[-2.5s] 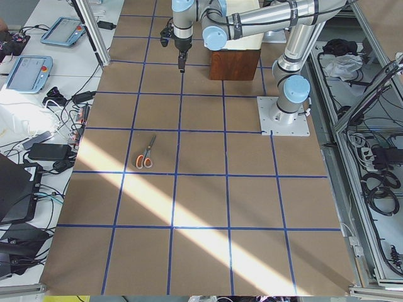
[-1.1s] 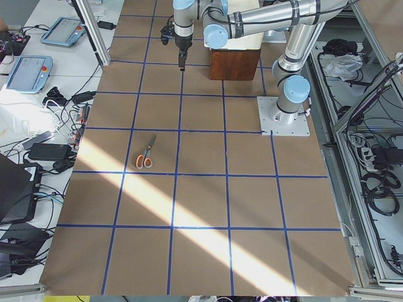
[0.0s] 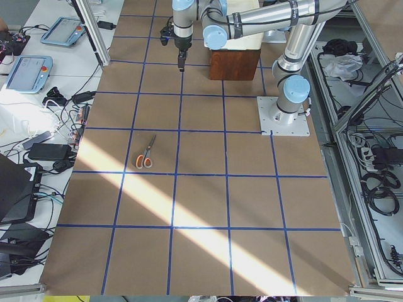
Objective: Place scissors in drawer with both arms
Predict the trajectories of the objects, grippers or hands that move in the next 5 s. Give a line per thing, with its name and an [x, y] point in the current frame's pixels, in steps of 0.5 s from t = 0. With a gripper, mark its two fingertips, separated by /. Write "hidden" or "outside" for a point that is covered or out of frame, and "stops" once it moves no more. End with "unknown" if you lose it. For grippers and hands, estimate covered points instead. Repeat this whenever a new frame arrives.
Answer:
robot's left gripper: [182, 71]/[185, 58] [177, 74]/[183, 61] [174, 81]/[182, 69] [172, 84]/[182, 73] [169, 88]/[182, 77] [168, 93]/[183, 84] [167, 95]/[183, 88] [167, 108]/[186, 104] [164, 120]/[184, 118] [156, 131]/[174, 133] [144, 140]/[163, 143]
robot's right gripper: [203, 15]/[195, 7] [201, 19]/[189, 14] [198, 23]/[184, 22] [200, 29]/[185, 32] [204, 33]/[190, 37] [205, 34]/[192, 39] [207, 36]/[194, 41] [205, 38]/[192, 43] [196, 39]/[187, 42] [186, 40]/[178, 42] [179, 39]/[170, 41]

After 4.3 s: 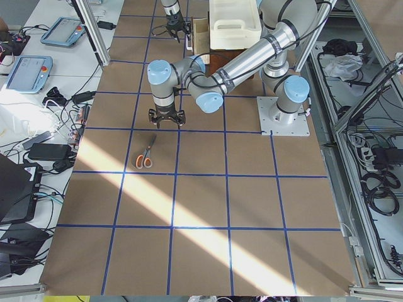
orange-handled scissors: [146, 154] [146, 154] [146, 154] [146, 154] [146, 154] [146, 154] [146, 153] [146, 151] [145, 144] [152, 109] [160, 74]
wooden drawer with white handle: [208, 42] [202, 42] [197, 42] stops
robot's left gripper: [161, 127]/[180, 127] [148, 138]/[167, 140] [142, 143]/[160, 146] [142, 147]/[158, 150] [142, 149]/[159, 151] [142, 150]/[158, 152] [143, 150]/[158, 152] [147, 151]/[153, 152] [144, 142]/[151, 143] [148, 112]/[155, 113] [157, 74]/[164, 75]
robot's right gripper: [190, 41]/[181, 43] [182, 39]/[173, 41] [176, 40]/[168, 42] [176, 40]/[166, 42] [176, 26]/[161, 26] [187, 8]/[172, 4] outside outside outside outside outside

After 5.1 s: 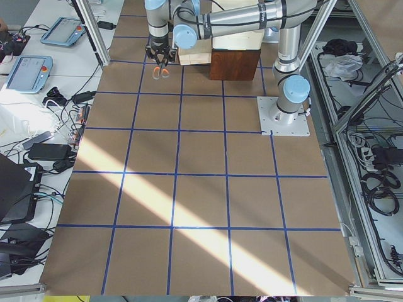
orange-handled scissors: [161, 65] [179, 39] [186, 38] [191, 40] [195, 42] [195, 44] stops
robot's left gripper: [160, 65]/[167, 66] [176, 39]/[183, 40] [190, 39]/[196, 39] [192, 41]/[198, 41] [193, 44]/[198, 44] [189, 41]/[201, 41] [182, 35]/[198, 33] [173, 31]/[188, 25] [168, 45]/[177, 33] [176, 51]/[179, 37] [180, 60]/[181, 46]

